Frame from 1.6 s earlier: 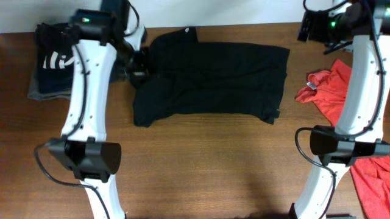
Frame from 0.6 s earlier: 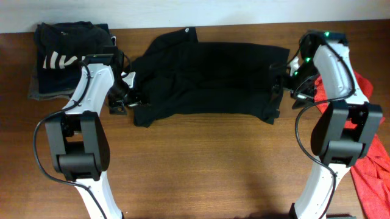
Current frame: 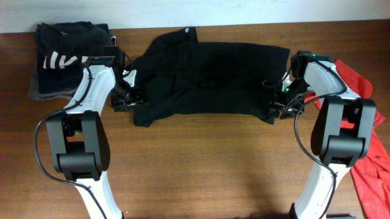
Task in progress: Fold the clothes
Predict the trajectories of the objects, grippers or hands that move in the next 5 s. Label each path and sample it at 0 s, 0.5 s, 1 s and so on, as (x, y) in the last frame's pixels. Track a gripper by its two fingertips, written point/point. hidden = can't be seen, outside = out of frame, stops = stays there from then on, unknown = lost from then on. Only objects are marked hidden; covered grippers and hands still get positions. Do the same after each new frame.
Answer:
black t-shirt: (208, 78) (209, 81) (209, 84) (211, 94) (214, 100) (214, 100) (214, 100) (215, 99) (217, 97) stops
robot's left gripper: (131, 111)/(150, 106) (142, 114)/(142, 114) (139, 121)/(139, 121) (138, 131)/(138, 131) (128, 116)/(151, 109) (132, 126)/(151, 120) (144, 148)/(161, 142) (151, 136)/(151, 136) (148, 95)/(149, 95) (140, 78)/(159, 75) (128, 111)/(148, 104)
robot's right gripper: (268, 113)/(280, 118) (275, 118)/(275, 118) (297, 126)/(297, 126) (305, 134)/(308, 135) (294, 112)/(325, 121) (289, 95)/(316, 106) (289, 95)/(316, 106) (289, 95)/(317, 105) (289, 95)/(317, 105) (285, 100)/(313, 111) (286, 118)/(315, 132)

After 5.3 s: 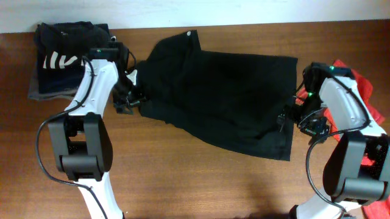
black t-shirt: (218, 94) (218, 94) (218, 94) (218, 94) (218, 94) (218, 95) (218, 94) (219, 89) (218, 83) (218, 78) (219, 78)
robot's left gripper: (134, 114)/(153, 107) (140, 118)/(157, 112) (140, 116)/(158, 110) (140, 116)/(158, 109) (140, 116)/(158, 109) (147, 115)/(150, 114) (148, 114)/(149, 114) (153, 97)/(154, 97) (149, 73)/(149, 73) (143, 77)/(154, 75) (139, 93)/(157, 92)
robot's right gripper: (281, 130)/(309, 143) (272, 136)/(299, 148) (265, 136)/(290, 145) (262, 135)/(285, 143) (261, 136)/(284, 144) (267, 137)/(281, 142) (278, 137)/(278, 138) (282, 123)/(282, 123) (295, 103)/(296, 103) (309, 85)/(313, 87) (306, 90)/(331, 106)

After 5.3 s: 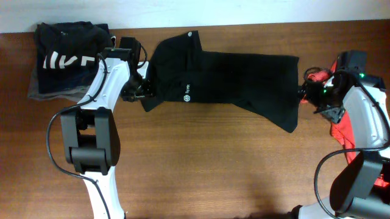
black t-shirt: (219, 78) (219, 78) (219, 78) (219, 78) (216, 82) (211, 89) (203, 95) (199, 99) stops
robot's left gripper: (138, 100)/(156, 99) (142, 103)/(159, 101) (144, 104)/(159, 102) (144, 102)/(159, 100) (151, 101)/(152, 101) (133, 109)/(133, 109) (121, 116)/(122, 116) (94, 114)/(123, 107) (122, 93)/(143, 87) (143, 101)/(162, 93) (152, 91)/(156, 89)
robot's right gripper: (298, 97)/(323, 114) (285, 114)/(308, 131) (279, 116)/(299, 126) (275, 121)/(294, 130) (287, 126)/(287, 126) (297, 126)/(297, 126) (309, 127)/(313, 129) (303, 116)/(330, 129) (297, 109)/(322, 123) stops

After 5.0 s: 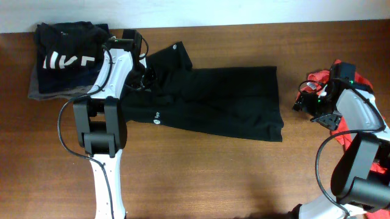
robot's left gripper: (153, 91)/(156, 89) (153, 76)/(153, 76) (143, 72)/(159, 66) (140, 52)/(158, 47) (156, 29)/(176, 31) (170, 41)/(189, 47) (168, 47)/(186, 53) (175, 50)/(179, 51) stops
robot's right gripper: (296, 109)/(321, 123) (296, 109)/(321, 123) (296, 109)/(321, 123) (297, 81)/(320, 95) (282, 69)/(305, 81) (277, 77)/(301, 88) (277, 78)/(301, 89) (280, 70)/(304, 81) (261, 68)/(283, 76) (261, 64)/(284, 71) (258, 67)/(279, 73)

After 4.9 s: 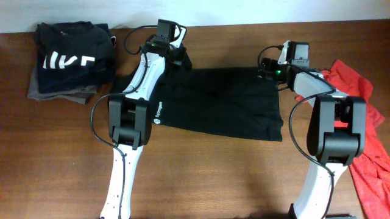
black t-shirt: (199, 99) (199, 99) (202, 96) (203, 95) (204, 98) (205, 100) (204, 106) (203, 110) stops
robot's left gripper: (175, 51)/(180, 53) (177, 52)/(177, 52) (177, 48)/(177, 48) (173, 45)/(173, 45) (159, 53)/(159, 53) (151, 62)/(151, 62) (156, 73)/(156, 73) (152, 101)/(152, 101) (134, 102)/(148, 101) (127, 94)/(153, 94) (125, 81)/(153, 81)
robot's right gripper: (259, 67)/(281, 73) (264, 72)/(273, 74) (277, 64)/(277, 64) (281, 71)/(282, 71) (289, 75)/(289, 75) (293, 86)/(293, 86) (295, 100)/(295, 100) (293, 104)/(294, 104) (289, 111)/(304, 114) (288, 107)/(316, 114) (282, 106)/(304, 113)

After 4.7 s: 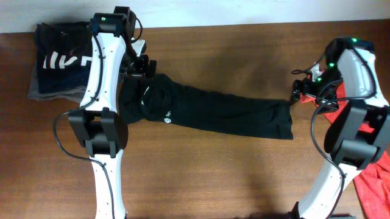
black t-shirt: (201, 111) (201, 111) (201, 111) (203, 111) (220, 110) (218, 109) (211, 109) stops
robot's right gripper: (289, 105)/(315, 113) (278, 111)/(299, 119) (269, 120)/(285, 128) (279, 125)/(281, 126) (303, 116)/(304, 116) (273, 110)/(276, 110) (262, 106)/(273, 106) (274, 96)/(290, 99) (262, 107)/(262, 107) (249, 111)/(249, 111) (241, 110)/(262, 112)

